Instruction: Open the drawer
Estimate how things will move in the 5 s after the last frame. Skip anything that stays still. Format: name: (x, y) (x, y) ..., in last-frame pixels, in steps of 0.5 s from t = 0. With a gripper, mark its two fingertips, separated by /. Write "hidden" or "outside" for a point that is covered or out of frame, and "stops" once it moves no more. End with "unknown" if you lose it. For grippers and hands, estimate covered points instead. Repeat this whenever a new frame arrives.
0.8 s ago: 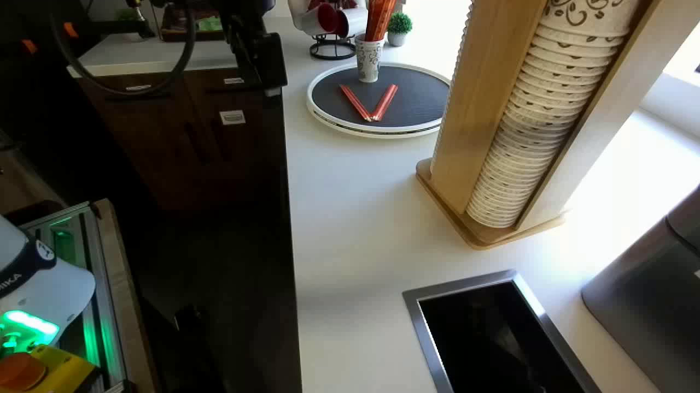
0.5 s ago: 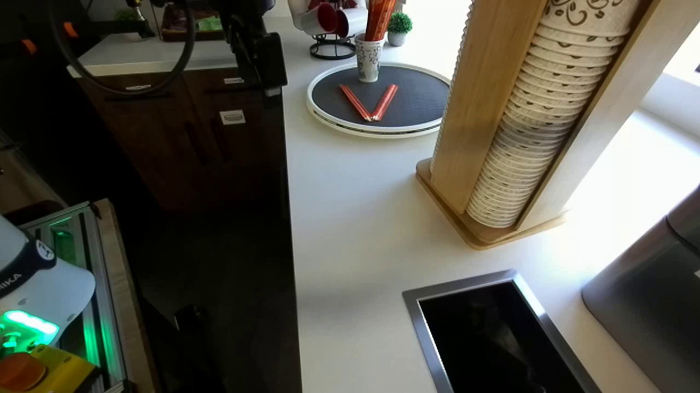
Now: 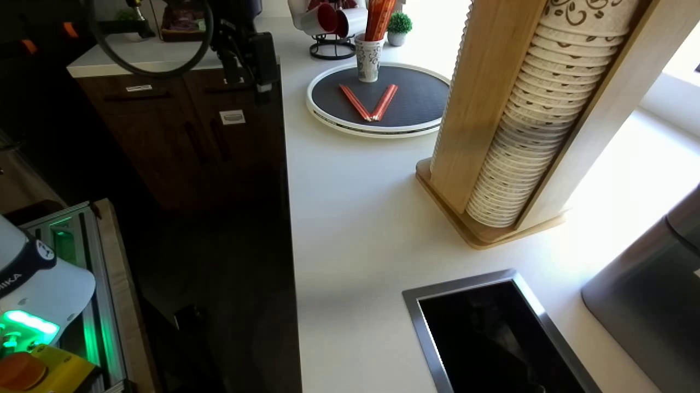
black robot gripper: (265, 103)/(235, 94) (255, 111)/(220, 111) (252, 124)/(221, 130) (249, 138)/(224, 148) (238, 145)/(225, 157) (232, 147)/(226, 160) (246, 148)/(241, 165) (265, 152)/(261, 169) (278, 155)/(273, 171) (282, 157)/(278, 172) (287, 162)/(283, 175)

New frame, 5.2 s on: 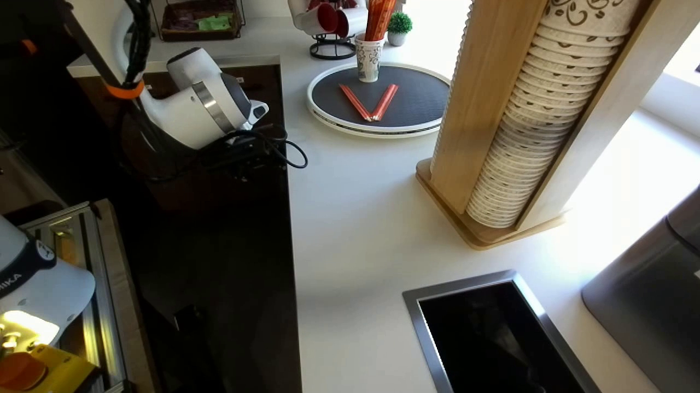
white drawer with brown front: hidden hidden hidden (318, 191) (305, 193) (288, 195) (271, 198) stops
black robot gripper: (289, 164)/(285, 177) (285, 167)/(282, 177) (281, 169)/(279, 177) (273, 171)/(272, 176) (260, 170)/(259, 175) (238, 162)/(235, 169) (214, 152)/(209, 160) (196, 135)/(191, 143) (187, 120)/(182, 128) (184, 114)/(179, 122) (167, 107)/(162, 114)

